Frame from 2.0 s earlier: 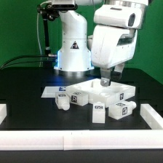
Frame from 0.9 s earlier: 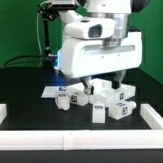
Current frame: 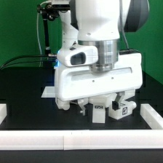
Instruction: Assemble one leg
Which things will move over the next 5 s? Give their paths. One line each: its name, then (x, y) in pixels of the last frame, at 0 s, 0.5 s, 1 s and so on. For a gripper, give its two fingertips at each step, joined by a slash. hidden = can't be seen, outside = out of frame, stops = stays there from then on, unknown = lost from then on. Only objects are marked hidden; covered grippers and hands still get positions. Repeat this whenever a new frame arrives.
white table leg: (99, 112) (99, 112) (99, 112) (99, 112) (98, 112) (89, 104) (67, 82) (62, 84) (45, 87) (37, 94) (32, 98)
gripper: (86, 114)/(112, 109) (90, 121)/(115, 116) (86, 121)/(111, 116) (84, 119)/(110, 116) (86, 119)/(106, 117) (88, 114)/(100, 113) (63, 89)/(75, 87) (67, 89)/(80, 88) (35, 94)/(46, 93) (24, 101)/(34, 99) (19, 101)/(39, 99)

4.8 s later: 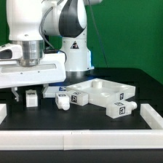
white table leg: (121, 109) (121, 109) (121, 109) (121, 109) (121, 109) (121, 109) (121, 109) (122, 110) (95, 85) (74, 71) (66, 73)
gripper: (24, 101)/(34, 99) (21, 94)/(44, 93) (54, 84)/(79, 85) (55, 87)/(80, 88) (88, 94)/(112, 98) (105, 103)/(129, 108) (108, 110)/(131, 115) (112, 111)/(127, 115) (89, 90)/(101, 90) (65, 72)/(76, 72) (59, 75)/(70, 74)

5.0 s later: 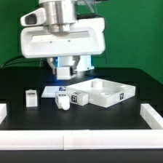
white table leg: (66, 73) (49, 78) (32, 84) (14, 89) (14, 91) (15, 92) stops
gripper: (59, 75)/(70, 74) (26, 79)/(37, 79) (20, 81)/(30, 80) (7, 90)/(17, 90) (7, 94)/(17, 94) (6, 94)/(22, 94) (26, 76)/(49, 74) (38, 80)/(61, 78) (57, 78)/(78, 79) (71, 78)/(91, 80) (73, 81)/(90, 84)

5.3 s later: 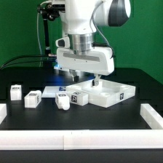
white table leg: (63, 101) (63, 101) (63, 101) (63, 101) (63, 101) (60, 102) (55, 104) stops
white table leg: (78, 98) (78, 98) (77, 98) (76, 98) (74, 99) (72, 100) (67, 102) stops
white square tabletop: (101, 92) (101, 92) (102, 93) (105, 94) (108, 94) (103, 94) (99, 96) (104, 84) (110, 68) (110, 69) (109, 74)
gripper: (77, 82)/(93, 85) (76, 83)/(91, 86) (81, 84)/(90, 87) (85, 86)/(86, 86) (85, 86)/(86, 86) (78, 85)/(79, 85) (74, 87)/(75, 88) (84, 75)/(86, 75) (83, 64)/(85, 64) (78, 66)/(80, 66) (76, 70)/(78, 70)

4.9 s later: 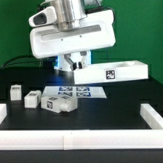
white square tabletop: (111, 72) (105, 82) (107, 93) (114, 112) (118, 117) (120, 120) stops
gripper: (76, 70)/(78, 70) (66, 83)/(68, 83) (66, 86)/(68, 86) (74, 107)/(76, 107) (80, 116)/(83, 116) (80, 118)/(82, 118) (65, 110)/(85, 108) (33, 88)/(61, 86) (31, 94)/(58, 92) (16, 93)/(40, 92) (12, 98)/(35, 97)

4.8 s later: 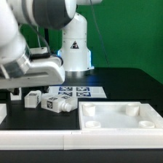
white table leg: (33, 99) (33, 99) (33, 99) (33, 99) (33, 99) (32, 99) (28, 88) (29, 76) (58, 76) (93, 79) (120, 81)
gripper: (18, 94)/(42, 92) (13, 98)/(36, 99) (17, 98)/(40, 99) (16, 99)/(38, 100) (18, 98)/(40, 100) (19, 99)/(36, 101) (18, 96)/(28, 97) (24, 71)/(35, 71) (49, 58)/(61, 59) (85, 51)/(99, 51) (118, 75)/(132, 75)

